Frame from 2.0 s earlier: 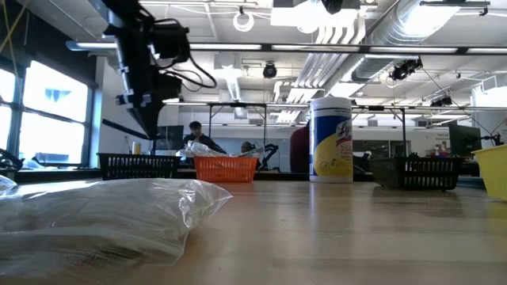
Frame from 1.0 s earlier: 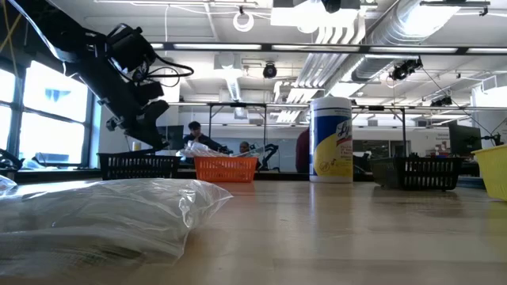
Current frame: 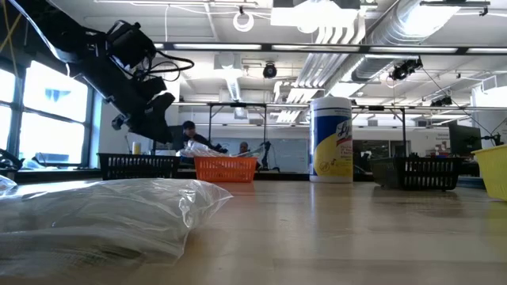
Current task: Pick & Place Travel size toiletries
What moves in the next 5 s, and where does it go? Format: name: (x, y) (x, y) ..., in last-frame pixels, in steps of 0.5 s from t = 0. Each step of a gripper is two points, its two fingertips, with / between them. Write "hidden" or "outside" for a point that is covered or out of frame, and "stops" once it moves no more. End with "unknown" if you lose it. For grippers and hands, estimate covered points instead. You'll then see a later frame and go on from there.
robot's left gripper: (167, 140)/(173, 138) (193, 117)/(198, 111) (196, 104)/(200, 96) (190, 87)/(191, 78) (173, 70)/(170, 57) (177, 62)/(177, 47) (131, 68)/(131, 68) (70, 73)/(70, 73) (10, 102)/(10, 102) (10, 100)/(10, 100) (4, 98)/(4, 97)

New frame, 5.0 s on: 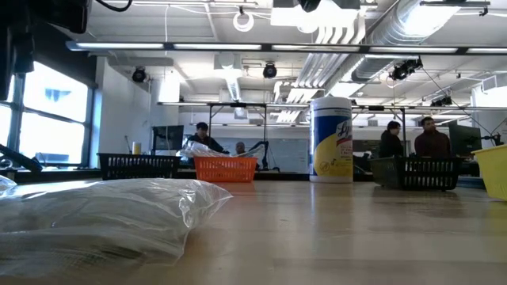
clear plastic bag of white items: (3, 185) (3, 185) (3, 185) (3, 182) (3, 180) (3, 173) (4, 151) (45, 93) (113, 11) hidden hidden
robot's left gripper: (4, 98)/(4, 97) outside outside outside outside outside outside (1, 99)/outside (119, 21)/(119, 16) outside outside

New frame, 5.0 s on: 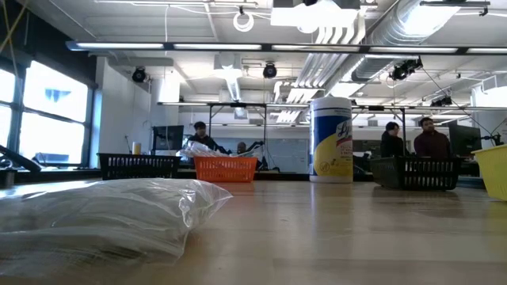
clear plastic bag of white items: hidden hidden (224, 1) (230, 1) (235, 2) (235, 2) (236, 2) (243, 2) (261, 6) (281, 15) (301, 44)
robot's left gripper: outside outside outside outside outside outside outside outside outside (176, 22)/(178, 6) (171, 43)/(172, 27)
robot's right gripper: outside outside outside/(259, 9) outside/(255, 4) outside outside outside outside outside (292, 11)/(293, 11) (310, 37)/(311, 37)

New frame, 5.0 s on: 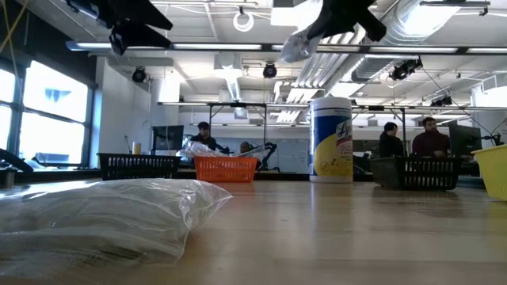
clear plastic bag of white items: (301, 44) (331, 77) (380, 105) (406, 132) (420, 145) (411, 152) (396, 161) stops
robot's left gripper: (171, 43)/(172, 27) (164, 33)/(163, 17) (163, 32)/(163, 16) (164, 32)/(163, 16) (163, 33)/(163, 17) (163, 33)/(163, 17) (163, 33)/(163, 17) (164, 32)/(163, 17) (164, 32)/(163, 17) (164, 32)/(161, 14) (161, 42)/(153, 18)
robot's right gripper: (310, 37)/(311, 37) (338, 68)/(339, 68) (388, 92)/(389, 92) (412, 121)/(413, 120) (417, 131)/(426, 128) (390, 134)/(406, 130) (373, 115)/(384, 115) (315, 81)/(321, 86) (281, 26)/(283, 35) (278, 2)/(280, 13) outside

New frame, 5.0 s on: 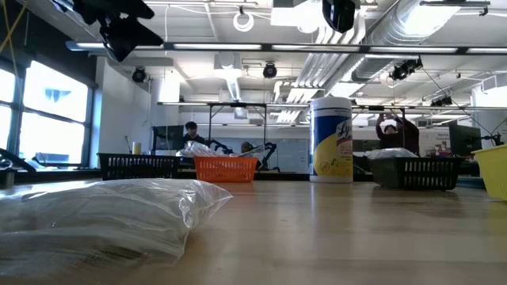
clear plastic bag of white items: (95, 225) (95, 225) (95, 225) (95, 225) (95, 225) (100, 228) (101, 222) (98, 208) (129, 128) (184, 5) (194, 0)
robot's left gripper: (161, 42)/(153, 18) (158, 27)/outside (162, 10)/outside (147, 78)/(135, 46) (129, 149)/(113, 140) (121, 196)/(102, 196) (113, 203)/(102, 203) (106, 197)/(106, 197) (123, 97)/(123, 97) (158, 4)/(158, 4) outside

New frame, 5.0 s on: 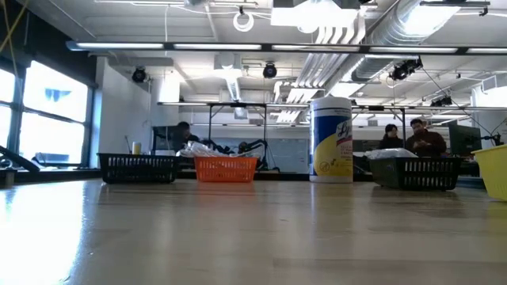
clear plastic bag of white items: (194, 0) (236, 0) hidden hidden hidden hidden hidden hidden hidden hidden (285, 0)
robot's right gripper: outside outside outside outside outside/(258, 9) outside outside outside outside outside outside

